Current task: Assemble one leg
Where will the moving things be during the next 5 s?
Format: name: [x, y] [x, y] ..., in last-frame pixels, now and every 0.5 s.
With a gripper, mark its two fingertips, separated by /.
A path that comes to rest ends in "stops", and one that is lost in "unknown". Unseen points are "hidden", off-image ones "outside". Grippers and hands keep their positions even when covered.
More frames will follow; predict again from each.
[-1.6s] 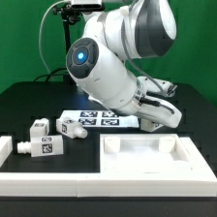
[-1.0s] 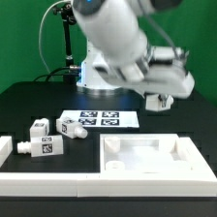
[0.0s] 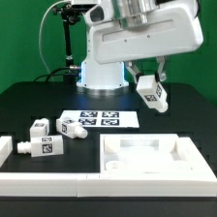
white table leg with tags: [152, 93] [167, 97] [182, 106] [183, 110] [184, 114] [182, 124] [182, 133] [185, 139] [183, 146] stops
gripper: [143, 82]/[157, 81] [154, 81]/[169, 78] [174, 89]/[191, 86] [173, 94]/[191, 92] [172, 96]/[190, 94] [169, 104]/[187, 104] [173, 116]/[190, 116] [176, 122]/[193, 122] [174, 130]/[191, 130] [171, 133]/[193, 132] [163, 126]/[203, 124]

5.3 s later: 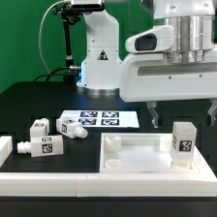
gripper: [163, 127]/[204, 125] [164, 138]/[204, 138] [174, 138]/[192, 139] [177, 137]/[190, 140] [180, 137]/[186, 143] [170, 135]/[200, 142] [161, 139]/[201, 142] [170, 140]/[195, 142] [175, 139]/[188, 144] [181, 138]/[186, 145] [171, 139]/[203, 146]

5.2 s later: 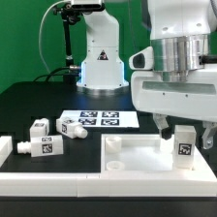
gripper: [168, 139]/[202, 146] [164, 140]/[205, 143] [175, 141]/[192, 143] [177, 139]/[183, 145] [179, 139]/[181, 145] [167, 137]/[196, 147] [169, 143]/[208, 145] [177, 144]/[194, 146] [181, 143]/[185, 150] [187, 142]/[189, 151] [175, 141]/[201, 153]

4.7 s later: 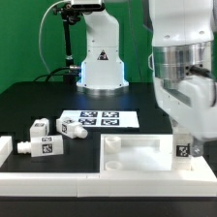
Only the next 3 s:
gripper: [180, 141]/[196, 153] [171, 142]/[201, 152] [168, 145]/[205, 148] [177, 145]/[194, 148] [182, 145]/[189, 151] [187, 145]/[186, 152] [189, 136]/[189, 151]

